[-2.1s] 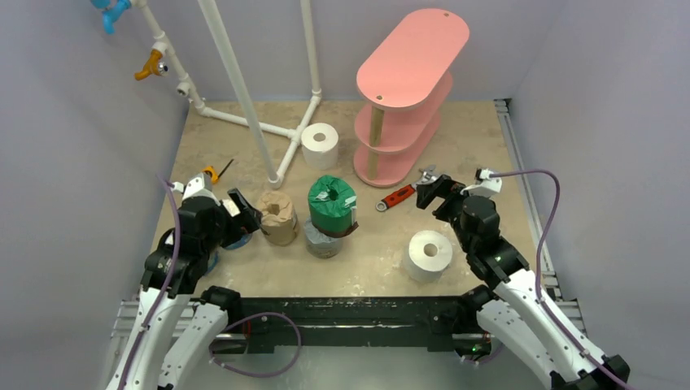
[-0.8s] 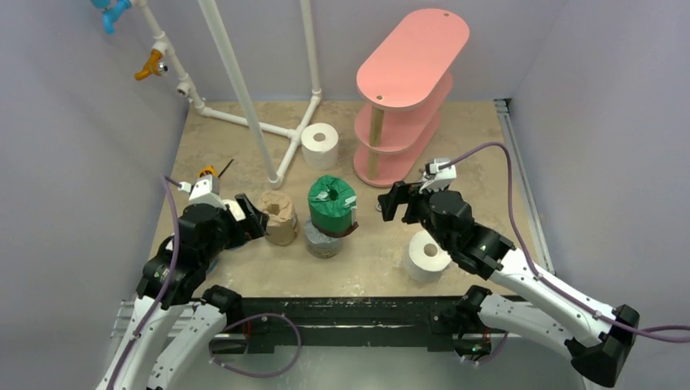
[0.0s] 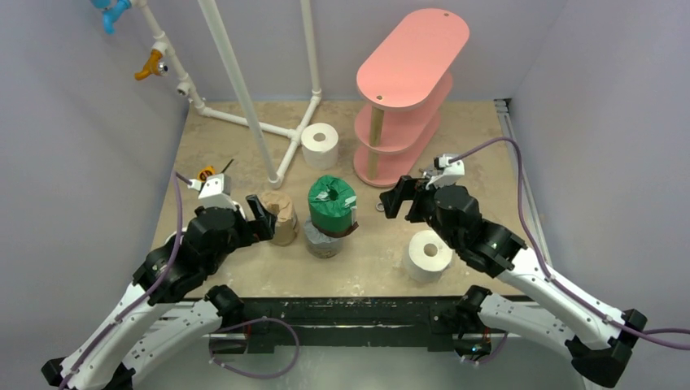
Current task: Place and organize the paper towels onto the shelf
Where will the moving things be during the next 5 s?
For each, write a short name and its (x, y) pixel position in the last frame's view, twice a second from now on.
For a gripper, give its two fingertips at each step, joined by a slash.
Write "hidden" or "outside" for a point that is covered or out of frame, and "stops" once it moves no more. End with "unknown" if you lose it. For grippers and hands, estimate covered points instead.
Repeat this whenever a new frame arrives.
white paper towel roll: (427, 256) (427, 256) (427, 256) (427, 256) (427, 256) (422, 255) (409, 248) (397, 241) stops
robot's left gripper: (242, 222)/(275, 215) (243, 227)/(275, 220) (252, 232)/(283, 224) (264, 241)/(294, 232) (264, 238)/(293, 229) (265, 239)/(294, 230) (257, 242)/(286, 232) (246, 245)/(277, 234) stops
robot's right gripper: (382, 193)/(415, 193) (414, 208)/(447, 219) (424, 233)/(453, 250) (431, 240)/(455, 258) (430, 245)/(454, 262) (431, 252)/(448, 262) (418, 243)/(434, 249) (397, 230)/(418, 234) (392, 224)/(419, 228) (400, 227)/(424, 232) (398, 231)/(420, 235)

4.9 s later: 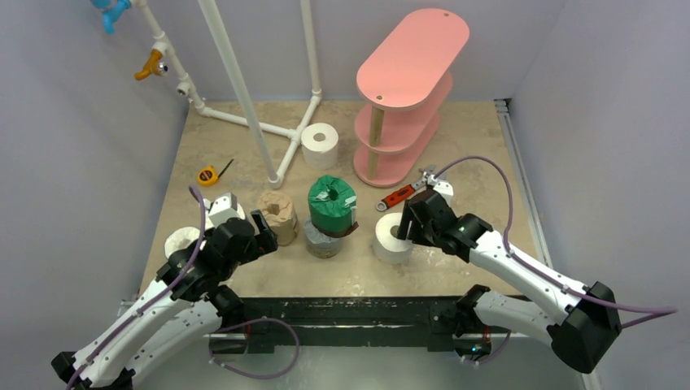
white paper towel roll: (395, 238) (395, 238) (398, 236) (409, 198) (420, 156) (422, 113) (418, 81) (415, 70) (411, 70) (407, 72) (401, 67)
robot's right gripper: (400, 231)/(422, 235) (400, 231)/(417, 234) (407, 229)/(420, 231) (421, 195)/(435, 198) (438, 155)/(452, 159) (439, 110)/(454, 115) (438, 75)/(453, 82) (430, 67)/(445, 74) (425, 68)/(439, 74) (423, 69)/(437, 75) (424, 60)/(442, 69)

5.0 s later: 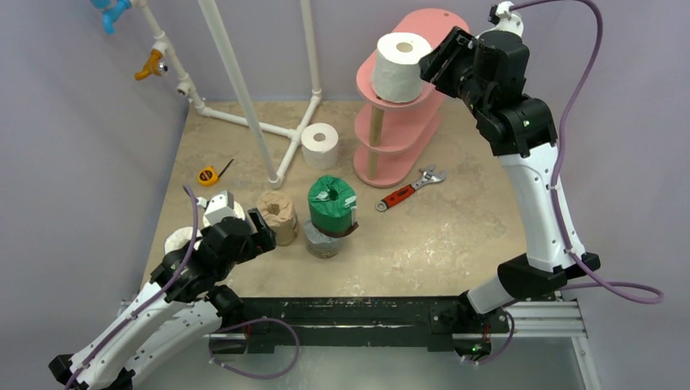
white paper towel roll: (401, 67) (399, 63) (399, 62) (399, 62) (399, 62) (399, 62) (399, 62) (399, 62) (401, 60) (403, 55) (407, 51)
robot's left gripper: (243, 244)/(274, 233) (243, 244)/(274, 233) (247, 241)/(278, 231) (279, 195)/(309, 195) (284, 184)/(313, 188) (268, 204)/(298, 207) (264, 208)/(294, 210) stops
robot's right gripper: (424, 59)/(442, 68) (420, 57)/(441, 68) (423, 78)/(457, 92) (419, 109)/(452, 118) (397, 115)/(435, 119) (372, 110)/(412, 115) (369, 94)/(409, 105) (366, 82)/(405, 93) (378, 71)/(417, 85) (380, 66)/(418, 80) (386, 61)/(423, 76)

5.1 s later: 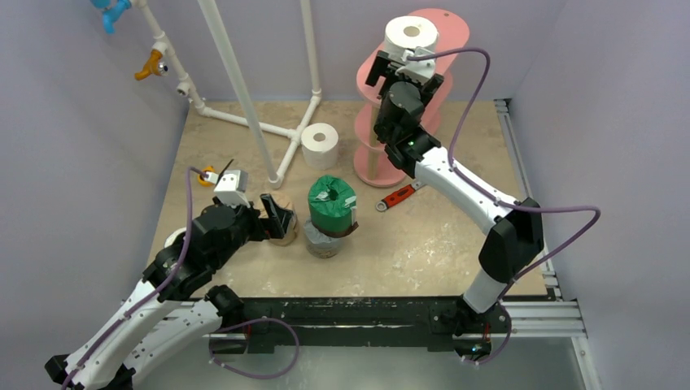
white paper towel roll: (409, 50) (416, 45) (424, 40) (429, 36) stops
robot's left gripper: (260, 211)/(292, 212) (261, 211)/(293, 212) (262, 210)/(294, 211) (263, 210)/(295, 211) (264, 210)/(296, 211) (266, 210)/(297, 211) (267, 210)/(298, 212) (264, 211)/(293, 213) (256, 218)/(285, 216) (249, 223)/(279, 216) (257, 226)/(287, 220)
robot's right gripper: (387, 60)/(424, 74) (394, 56)/(431, 71) (402, 51)/(437, 67) (405, 45)/(440, 61) (404, 43)/(439, 58) (402, 44)/(438, 58) (404, 53)/(441, 68) (414, 68)/(453, 84) (430, 126)/(464, 136) (395, 184)/(427, 184) (351, 181)/(380, 175)

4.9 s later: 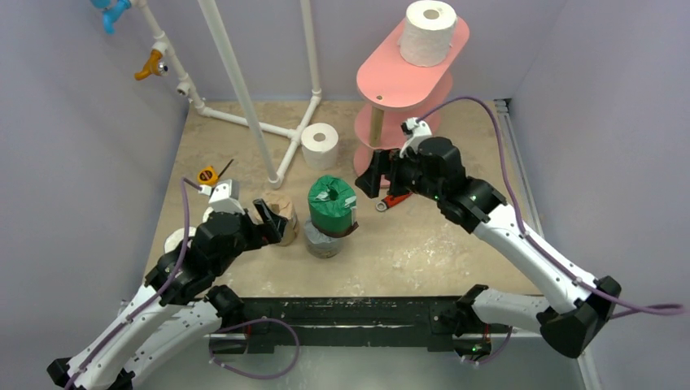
green wrapped paper roll: (332, 206) (332, 206) (332, 206) (332, 206) (333, 206) (338, 207) (348, 210) (383, 220) (407, 228) (410, 232) (411, 233)
robot's left gripper: (257, 225)/(286, 219) (259, 229)/(288, 224) (263, 229)/(292, 224) (264, 230)/(292, 225) (264, 231)/(292, 226) (263, 230)/(291, 226) (263, 230)/(291, 225) (265, 230)/(293, 226) (271, 236)/(298, 230) (273, 240)/(300, 234) (275, 240)/(302, 235)
robot's right gripper: (356, 182)/(385, 176) (340, 189)/(368, 183) (334, 191)/(361, 184) (332, 196)/(358, 188) (333, 198)/(354, 192) (337, 198)/(349, 194) (353, 197)/(364, 193) (388, 203)/(402, 201) (411, 220)/(428, 223) (409, 213)/(434, 221) (422, 211)/(444, 221)

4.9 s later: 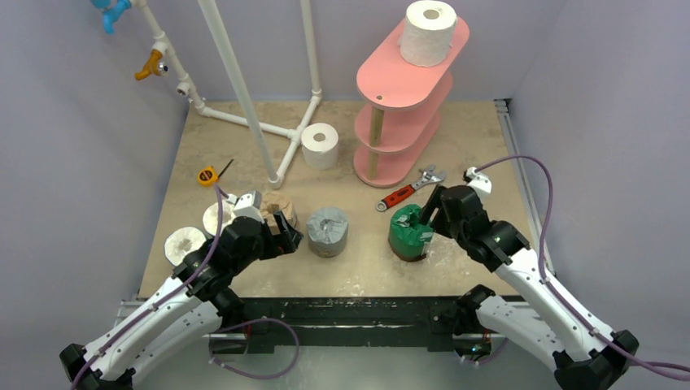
green wrapped paper roll: (411, 233) (411, 233) (411, 233) (410, 227) (409, 220) (414, 192) (419, 155) (414, 143) (408, 133) stops
robot's right gripper: (422, 211)/(445, 221) (419, 223)/(437, 231) (418, 227)/(431, 234) (420, 227)/(429, 232) (421, 215)/(430, 220) (427, 187)/(437, 192) (433, 151)/(442, 157) (428, 132)/(436, 138) (423, 123)/(432, 128) (419, 118)/(430, 125) (416, 112)/(432, 123)

